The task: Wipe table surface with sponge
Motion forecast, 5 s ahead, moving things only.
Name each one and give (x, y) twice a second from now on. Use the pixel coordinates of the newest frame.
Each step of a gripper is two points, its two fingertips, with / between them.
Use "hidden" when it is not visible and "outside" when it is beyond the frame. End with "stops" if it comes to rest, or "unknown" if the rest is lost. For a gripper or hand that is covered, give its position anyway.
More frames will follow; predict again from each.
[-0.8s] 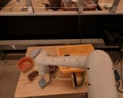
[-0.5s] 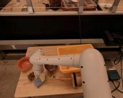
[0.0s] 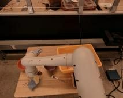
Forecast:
blue sponge: (33, 84) (35, 90) (42, 89) (47, 87) (42, 83) (38, 81) (36, 85) (38, 91) (44, 92) (46, 87) (44, 82)
metal spoon: (58, 79) (58, 79) (58, 79) (58, 78) (56, 78) (55, 78) stops
robot's right gripper: (32, 80)/(31, 80) (32, 87)/(32, 86) (40, 88)/(39, 88) (47, 82)/(46, 82) (43, 77)/(43, 77) (36, 77)/(36, 76) (35, 81)/(35, 81) (35, 88)/(34, 87) (44, 88)/(43, 88) (46, 82)/(45, 82) (44, 78)/(43, 78)

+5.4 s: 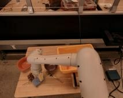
blue sponge: (37, 81) (34, 87) (37, 92) (44, 91) (46, 84) (40, 81) (36, 87) (34, 93) (42, 92) (46, 85) (43, 81)
robot's right gripper: (37, 78)/(36, 77) (32, 82)/(31, 82) (35, 90)/(35, 89) (44, 88)/(43, 88) (47, 79)/(46, 79) (40, 77)/(39, 77) (33, 80)/(32, 79) (32, 89)/(32, 89) (42, 89)/(41, 89) (47, 81)/(46, 80) (42, 77)/(41, 76)

